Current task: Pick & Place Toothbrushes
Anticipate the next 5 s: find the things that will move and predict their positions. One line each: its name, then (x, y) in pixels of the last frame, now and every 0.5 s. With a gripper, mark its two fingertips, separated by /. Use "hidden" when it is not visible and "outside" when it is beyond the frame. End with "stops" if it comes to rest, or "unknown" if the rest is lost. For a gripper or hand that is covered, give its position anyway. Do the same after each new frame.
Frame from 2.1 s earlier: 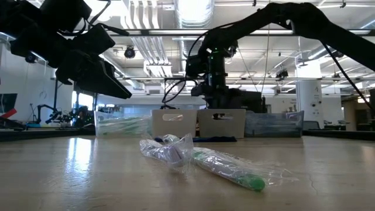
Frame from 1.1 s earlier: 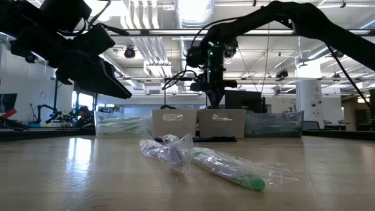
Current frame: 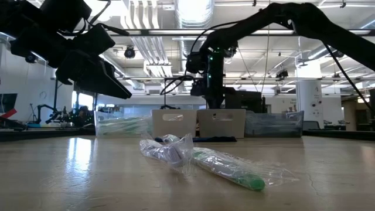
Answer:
robot's left gripper: (129, 95)/(126, 96) (129, 95)/(126, 96) (129, 95)/(126, 96) (129, 95)/(126, 96) (129, 95)/(126, 96) (129, 95)/(126, 96) (129, 95)/(126, 96) (129, 96)/(125, 98) (129, 96)/(125, 98) (130, 95)/(128, 95) (142, 71)/(138, 65)
robot's right gripper: (213, 116)/(213, 116) (208, 109)/(208, 109) (207, 112)/(207, 112) (205, 98)/(205, 98) (210, 61)/(210, 61) (222, 27)/(222, 27) (247, 17)/(247, 17) (272, 18)/(272, 18) (299, 45)/(298, 45) (307, 36)/(307, 36) (309, 31)/(309, 31)

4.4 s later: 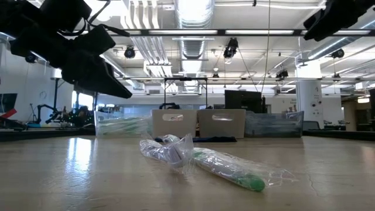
green toothbrush in clear wrapper: (221, 165) (221, 165) (221, 165) (221, 165) (221, 165) (221, 165) (222, 132) (222, 76) (210, 39) (150, 72) (92, 106)
purple toothbrush in clear wrapper: (168, 153) (168, 153) (168, 153) (168, 153) (167, 153) (160, 154) stops
robot's left gripper: (130, 95)/(128, 96) (138, 81)/(135, 78) (154, 53)/(146, 50) (181, 69)/(163, 72) (201, 124)/(176, 134) (200, 140)/(172, 152) (196, 159)/(185, 163) (225, 125)/(224, 126) (206, 23)/(206, 23) (139, 45)/(139, 45) (96, 101)/(96, 101)
robot's right gripper: (306, 40)/(305, 40) (310, 30)/(309, 30) stops

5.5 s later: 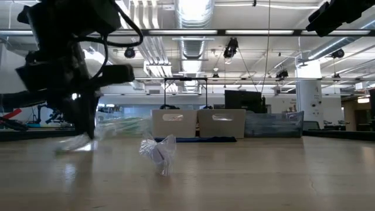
green toothbrush in clear wrapper: (83, 140) (86, 144) (85, 144) (83, 145) (83, 146) (83, 146) (83, 146) (83, 146) (85, 146) (81, 145) (73, 132)
robot's left gripper: (90, 135)/(89, 135) (90, 140)/(83, 142) (90, 143)/(75, 146) (103, 121)/(72, 126) (123, 82)/(119, 73) (93, 108)/(111, 101) (79, 116)/(100, 116) (82, 122)/(106, 118) (76, 149)/(102, 146) (73, 152)/(90, 151) (61, 143)/(64, 143)

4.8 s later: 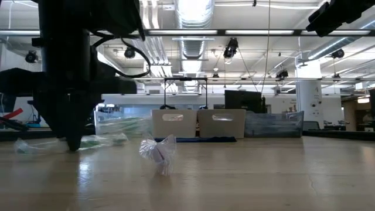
green toothbrush in clear wrapper: (71, 144) (75, 114) (98, 68) (113, 72) (127, 75) (124, 80) (125, 87) (125, 103) (124, 113) (124, 117) (122, 118)
robot's left gripper: (68, 150)/(72, 151) (71, 119)/(73, 119) (93, 72)/(94, 72) (106, 70)/(106, 71) (119, 75)/(119, 76) (117, 78)/(117, 79) (120, 87)/(120, 87) (123, 102)/(124, 102) (123, 112)/(124, 112) (122, 116)/(123, 117) (118, 116)/(118, 119)

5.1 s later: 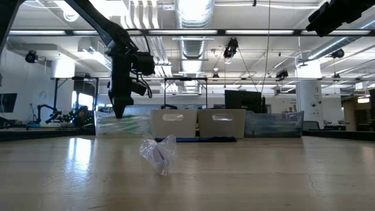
purple toothbrush in clear wrapper: (158, 154) (158, 154) (158, 154) (158, 154) (158, 154) (158, 154) (158, 153) (160, 153) (161, 153) (174, 150) (190, 143)
robot's left gripper: (117, 115)/(118, 119) (115, 109)/(116, 115) (117, 88)/(120, 92) (145, 70)/(142, 69) (166, 62)/(147, 65) (164, 113)/(136, 119) (157, 138)/(127, 143) (150, 145)/(126, 149) (144, 147)/(129, 149) (138, 147)/(136, 147) (142, 146)/(140, 146)

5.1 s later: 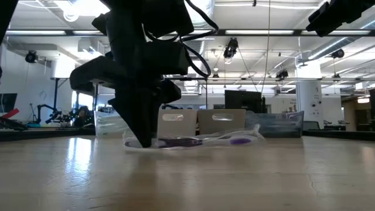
purple toothbrush in clear wrapper: (193, 141) (241, 89) (277, 41) (269, 11) (264, 2) (255, 2) (253, 2) (254, 2) (254, 3) (253, 11) (253, 19)
robot's left gripper: (147, 144)/(145, 144) (171, 136)/(170, 136) (251, 67)/(251, 66) (263, 18)/(264, 17) outside outside outside outside outside (249, 12)/(257, 6) (185, 72)/(188, 74)
robot's right gripper: (308, 30)/(308, 30) (308, 30)/(308, 30) (306, 28)/(305, 28) (300, 33)/(300, 33) (290, 20)/(288, 22) outside/(271, 2) outside outside outside outside (249, 12)/(249, 12)

